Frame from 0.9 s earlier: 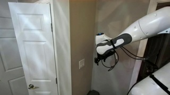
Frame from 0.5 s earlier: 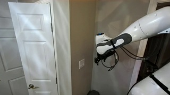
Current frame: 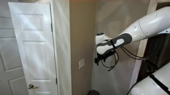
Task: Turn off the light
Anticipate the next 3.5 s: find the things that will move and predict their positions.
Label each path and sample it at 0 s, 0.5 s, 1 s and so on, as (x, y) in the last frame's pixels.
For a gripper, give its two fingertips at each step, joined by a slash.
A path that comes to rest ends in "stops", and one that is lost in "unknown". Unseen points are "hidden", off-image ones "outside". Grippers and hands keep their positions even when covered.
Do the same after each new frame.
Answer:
robot gripper: (104, 62)/(105, 61) (103, 62)/(103, 62) (97, 62)/(98, 62) (90, 63)/(91, 63) (85, 64)/(86, 64) (84, 65)/(85, 65) stops

